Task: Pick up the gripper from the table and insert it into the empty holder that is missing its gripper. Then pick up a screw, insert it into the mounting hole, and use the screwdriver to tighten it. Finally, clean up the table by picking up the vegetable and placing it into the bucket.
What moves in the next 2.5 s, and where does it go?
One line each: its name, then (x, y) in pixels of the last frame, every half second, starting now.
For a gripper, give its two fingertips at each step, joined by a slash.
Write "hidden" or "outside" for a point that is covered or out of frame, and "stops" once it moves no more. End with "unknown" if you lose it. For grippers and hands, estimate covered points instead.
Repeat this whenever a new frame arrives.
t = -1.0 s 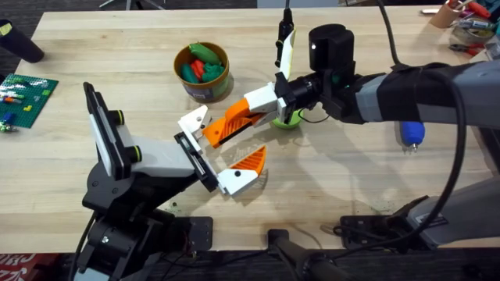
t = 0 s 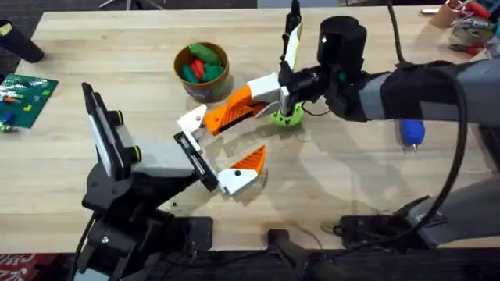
right gripper: (212, 133)/(216, 136) (209, 133)/(213, 136) (203, 134)/(207, 138) (195, 135)/(199, 139) stops

